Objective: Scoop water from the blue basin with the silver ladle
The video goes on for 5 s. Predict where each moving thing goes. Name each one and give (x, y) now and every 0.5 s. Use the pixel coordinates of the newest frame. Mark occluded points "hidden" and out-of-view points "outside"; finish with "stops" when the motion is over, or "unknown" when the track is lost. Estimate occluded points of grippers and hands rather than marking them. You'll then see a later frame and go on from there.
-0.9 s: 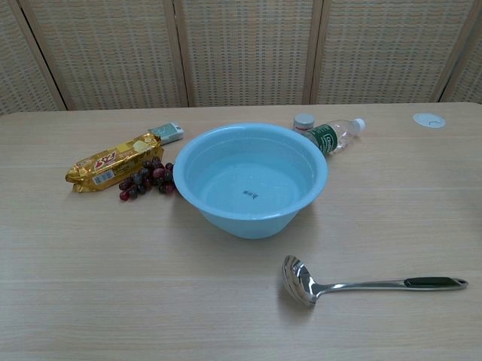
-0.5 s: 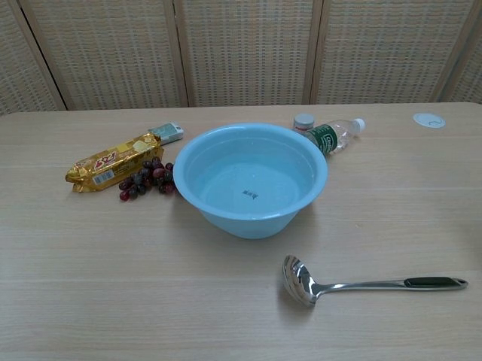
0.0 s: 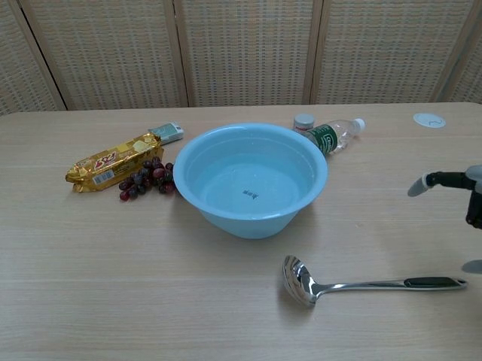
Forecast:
silver ladle: (363, 284) (363, 284) (363, 284) (363, 284) (363, 284) (364, 284) (371, 282) (381, 268) (394, 249) (396, 195) (362, 139)
robot's right hand: outside (433, 266) (428, 270) (432, 275) (426, 279) (429, 278) (430, 260) (449, 236) outside outside (442, 76)

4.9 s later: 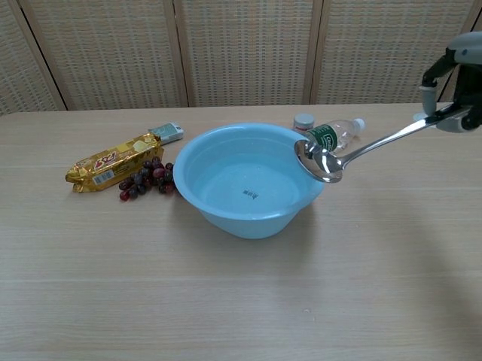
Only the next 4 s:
silver ladle: (378, 143) (295, 122) (292, 127) (293, 137) (292, 145) (289, 158) (286, 161) (284, 149) (289, 130)
robot's right hand: (461, 85) (346, 59) (332, 64) (318, 85) (308, 100) (306, 118) (310, 119) (326, 88) (332, 64)

